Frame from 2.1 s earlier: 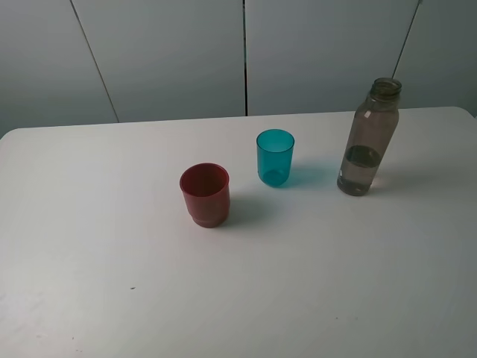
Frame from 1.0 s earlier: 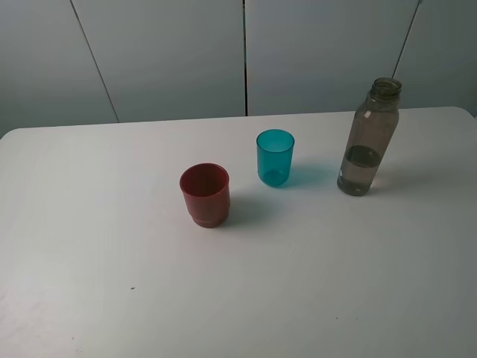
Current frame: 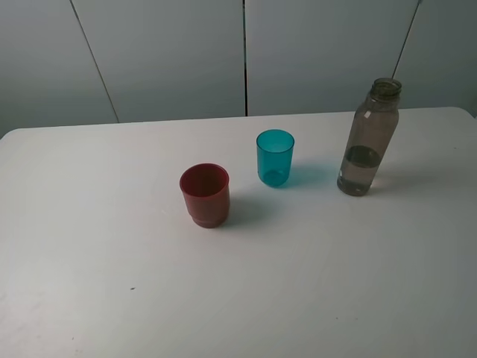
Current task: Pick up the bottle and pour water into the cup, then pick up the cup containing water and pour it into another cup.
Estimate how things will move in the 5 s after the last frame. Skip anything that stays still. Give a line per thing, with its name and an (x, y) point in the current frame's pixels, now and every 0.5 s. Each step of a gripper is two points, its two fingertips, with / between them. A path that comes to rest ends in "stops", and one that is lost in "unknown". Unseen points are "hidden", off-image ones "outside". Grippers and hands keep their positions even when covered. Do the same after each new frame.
black robot gripper: outside outside (405, 47)/(462, 38) (382, 86)/(443, 81) (360, 121)/(424, 119) (347, 132)/(406, 130) (338, 134)/(394, 131) (335, 127)/(389, 125) (339, 122)/(387, 122) (347, 122)/(387, 122) (347, 122)/(387, 122)

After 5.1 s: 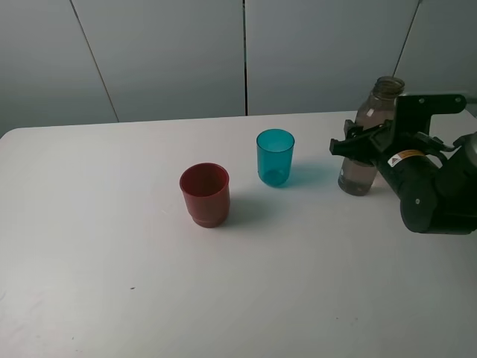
smoky transparent bottle: (370, 137) (367, 118) (350, 108) (343, 103) (339, 104) (337, 108) (339, 106) (339, 101) (340, 96) (338, 92) (334, 88)
black robot gripper: (347, 122)/(387, 122) (340, 114)/(375, 100) (326, 116)/(349, 85) (322, 121)/(336, 83) (320, 126)/(329, 83) (322, 131)/(323, 87) (327, 130)/(320, 86) (330, 126)/(320, 83) (332, 122)/(319, 80) (333, 118)/(316, 77) (330, 114)/(310, 76)

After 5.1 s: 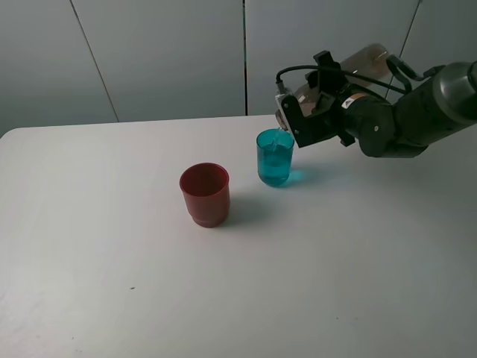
smoky transparent bottle: (333, 87) (333, 86) (332, 86) (330, 87) (335, 83) (354, 76) (360, 104) (368, 113) (371, 117) (376, 120) (377, 121)
black robot gripper: (329, 113)/(309, 75) (329, 113)/(308, 75) (329, 113)/(307, 75) (323, 113)/(310, 71) (318, 96)/(333, 61) (325, 70)/(369, 59) (335, 94)/(376, 90) (344, 102)/(384, 100) (339, 104)/(389, 102) (345, 81)/(401, 79) (337, 81)/(393, 75)

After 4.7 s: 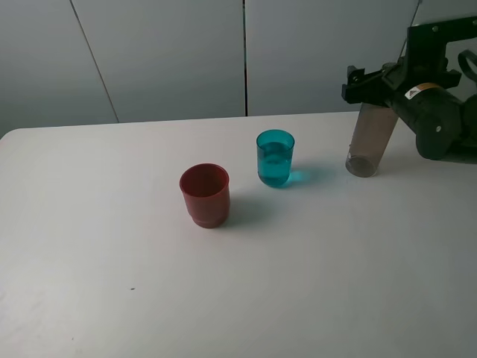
black robot gripper: (350, 68)/(406, 65) (330, 89)/(386, 81) (310, 110)/(366, 97) (290, 137)/(345, 116) (273, 172)/(320, 147) (267, 173)/(312, 151) (260, 163)/(305, 144) (254, 162)/(297, 144) (249, 158)/(291, 141) (252, 154)/(287, 141) (252, 154)/(287, 141)

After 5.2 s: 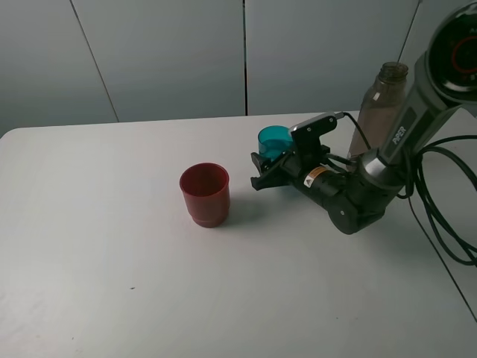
teal transparent cup: (277, 154) (267, 137) (256, 134) (243, 136) (234, 137) (235, 136) (233, 129) (230, 121) (230, 118) (229, 116) (228, 113)
black robot gripper: (252, 154)/(287, 141) (243, 144)/(276, 124) (235, 147)/(263, 119) (227, 153)/(250, 118) (221, 158)/(240, 117) (224, 157)/(238, 114) (223, 150)/(236, 108) (223, 143)/(232, 100) (225, 141)/(230, 97) (226, 138)/(227, 94) (228, 136)/(225, 92)

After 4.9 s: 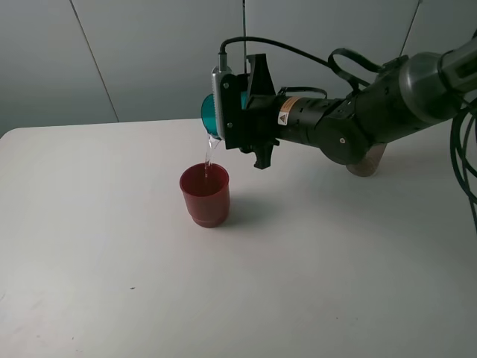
teal transparent cup: (228, 113) (229, 113) (228, 112) (227, 112) (223, 113) (221, 116) (216, 118) (211, 122) (210, 122) (208, 125) (208, 128)
black robot gripper: (227, 136)/(225, 92) (229, 136)/(225, 92) (230, 135)/(223, 91) (231, 133)/(222, 90) (229, 134)/(216, 91) (229, 136)/(213, 95) (226, 137)/(206, 98) (224, 139)/(199, 103) (224, 139)/(198, 103) (224, 139)/(194, 106) (227, 139)/(192, 109)

